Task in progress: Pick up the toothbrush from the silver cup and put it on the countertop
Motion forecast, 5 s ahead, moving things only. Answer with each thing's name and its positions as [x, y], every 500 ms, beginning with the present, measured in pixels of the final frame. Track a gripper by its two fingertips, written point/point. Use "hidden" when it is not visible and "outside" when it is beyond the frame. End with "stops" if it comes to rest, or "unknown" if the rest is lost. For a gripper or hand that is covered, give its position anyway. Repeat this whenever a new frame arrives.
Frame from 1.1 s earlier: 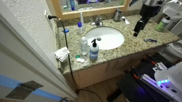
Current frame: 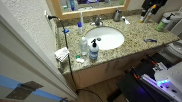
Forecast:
gripper: [153, 14]/[143, 16] [153, 14]/[142, 15] [158, 10]/[148, 8] [154, 7]/[144, 4] [151, 5]/[142, 0] [137, 8]/[130, 2] [135, 8]/[128, 3] [125, 13]/[121, 7] [121, 13]/[117, 7] [121, 13]/[117, 8] [120, 14]/[117, 10]

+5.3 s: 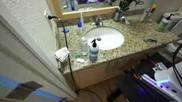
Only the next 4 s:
blue toothbrush: [117, 14] [122, 9] [127, 5] [133, 1] [137, 7] [138, 12] [133, 15] [130, 17] [129, 17]
silver cup: [117, 16] [118, 16] [120, 15] [122, 15] stops
gripper: [119, 13]/[118, 12] [119, 12]/[119, 11] [125, 2]/[125, 1] outside [143, 5]/[143, 4] [140, 6]/[139, 6] [132, 15]/[132, 15] [131, 16]/[131, 16] [129, 18]/[129, 17]

